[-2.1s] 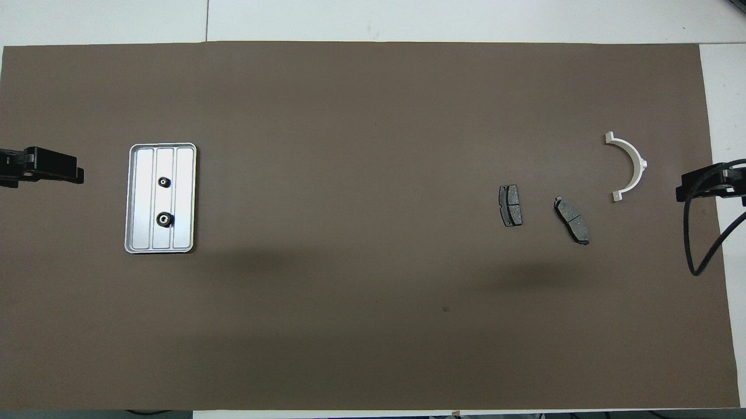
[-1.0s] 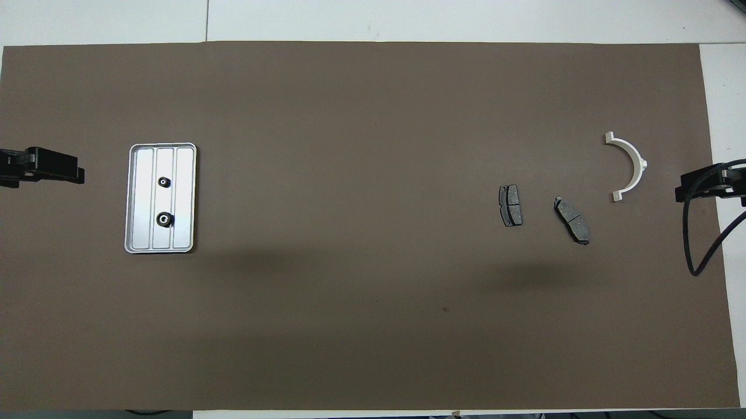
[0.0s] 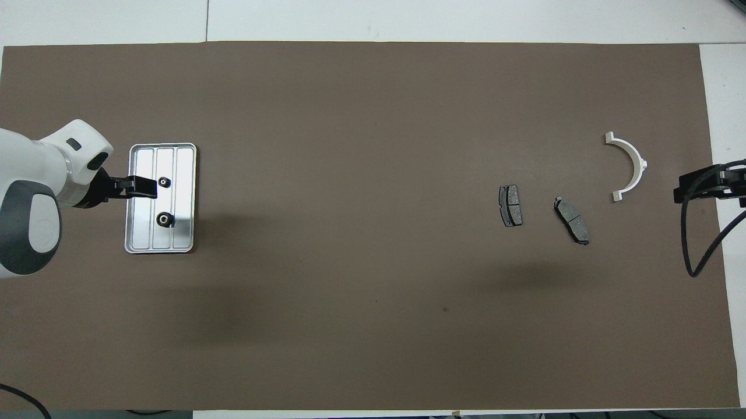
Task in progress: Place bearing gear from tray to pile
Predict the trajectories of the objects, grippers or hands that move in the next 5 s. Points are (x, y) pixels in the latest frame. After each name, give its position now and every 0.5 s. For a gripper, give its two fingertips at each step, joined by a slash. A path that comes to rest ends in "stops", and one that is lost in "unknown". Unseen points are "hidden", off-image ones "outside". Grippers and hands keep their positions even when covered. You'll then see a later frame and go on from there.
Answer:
large black bearing gear: (164, 219) (164, 219) (164, 219) (164, 219) (164, 219) (164, 216) (180, 202) (261, 182) (309, 182) hidden hidden
robot's left gripper: (150, 191)/(104, 194) (168, 204)/(130, 207) (175, 208)/(142, 211) (176, 210)/(143, 213) (176, 213)/(145, 216) (170, 213)/(155, 215) (177, 190)/(161, 192) (267, 172)/(252, 177) (362, 181)/(348, 188) (382, 195)/(369, 201) (378, 196)/(364, 201)
robot's right gripper: (743, 199)/(680, 195) (744, 199)/(681, 195) (745, 199)/(683, 195) outside/(684, 192) outside/(684, 192) outside/(684, 192) outside/(685, 192) outside/(689, 192) outside/(701, 192) stops

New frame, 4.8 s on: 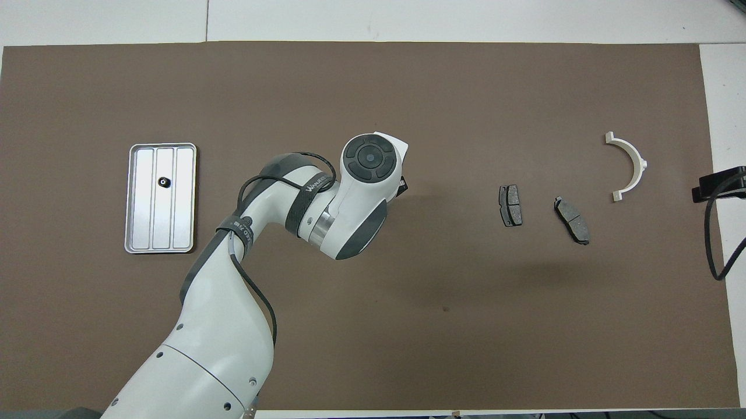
robot's left gripper: (379, 198)/(366, 203) (377, 197)/(364, 202) (378, 186)/(347, 201) (314, 162)/(274, 176) (227, 157)/(190, 161) (188, 160)/(160, 162) (171, 166)/(145, 168) (172, 176)/(146, 177) (174, 178)/(152, 180) (171, 179)/(154, 181) (169, 180)/(159, 181)
robot's right gripper: outside/(700, 194) outside/(697, 192) outside/(693, 183) (721, 160)/(658, 160) (576, 149)/(518, 146) (450, 162)/(400, 161) (412, 181)/(367, 184) (405, 181)/(362, 180) (394, 188)/(353, 186) (400, 197)/(360, 194) (395, 201)/(355, 197)

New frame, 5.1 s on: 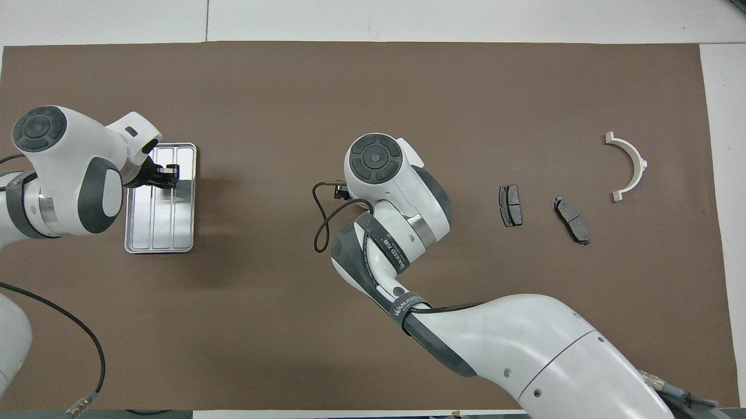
small black bearing gear: (164, 182) (159, 171) (151, 170) (149, 171) (157, 171) (163, 171) (207, 170) (280, 168) hidden hidden hidden
robot's left gripper: (169, 180)/(159, 181) (159, 169)/(148, 170) (151, 168)/(140, 170) (150, 170)/(138, 172) (160, 170)/(147, 172) (162, 170)/(150, 172) (210, 169)/(198, 172) (328, 181)/(317, 185) (370, 186)/(361, 191) (373, 199)/(364, 203) (373, 197)/(361, 202)
robot's right gripper: (394, 201)/(354, 197) (396, 208)/(358, 204) (389, 213)/(358, 210) (385, 212)/(360, 210) (380, 211)/(367, 210) (386, 206)/(373, 205) (462, 159)/(447, 158) (582, 142)/(567, 144) (584, 156)/(571, 159) (590, 165)/(577, 168) (582, 170)/(569, 173)

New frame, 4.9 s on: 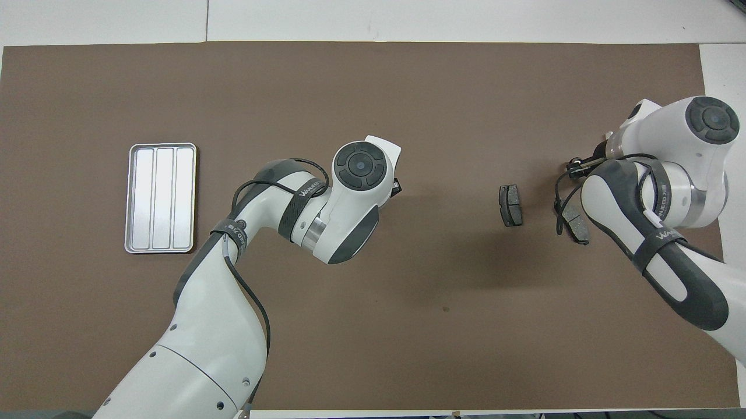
robot's left gripper: (373, 198)/(363, 202) (362, 168)/(326, 187) (209, 130)/(162, 155) (124, 163)/(65, 186) (104, 176)/(43, 193) (102, 176)/(41, 193) (100, 181)/(38, 192) stops
robot's right gripper: (583, 169)/(571, 173) (588, 169)/(564, 175) (616, 124)/(572, 135) (496, 124)/(450, 129) (388, 176)/(345, 178) (381, 177)/(339, 179) (391, 181)/(351, 183) (392, 190)/(352, 192) (391, 192)/(351, 194) (392, 196)/(355, 197) (381, 196)/(367, 197)

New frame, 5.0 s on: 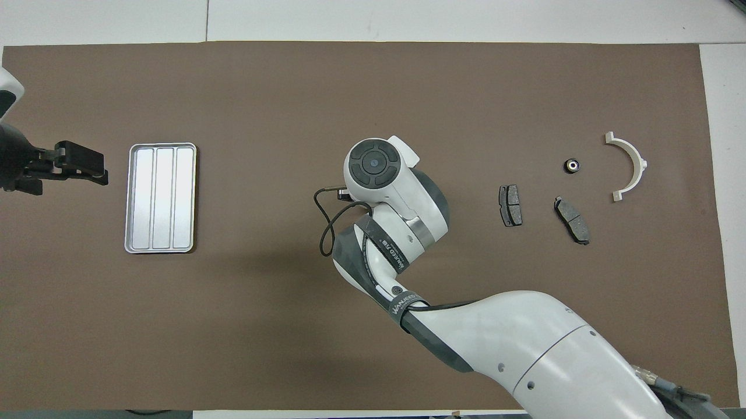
robot's right gripper: (381, 196)/(367, 197) (413, 176)/(403, 176) (527, 135)/(516, 136) (542, 149)/(532, 151) (543, 158)/(534, 160) (546, 163)/(536, 165) (558, 145)/(527, 149) (669, 75)/(612, 82) (740, 135)/(671, 127) (735, 180)/(666, 183) (733, 197)/(666, 197)

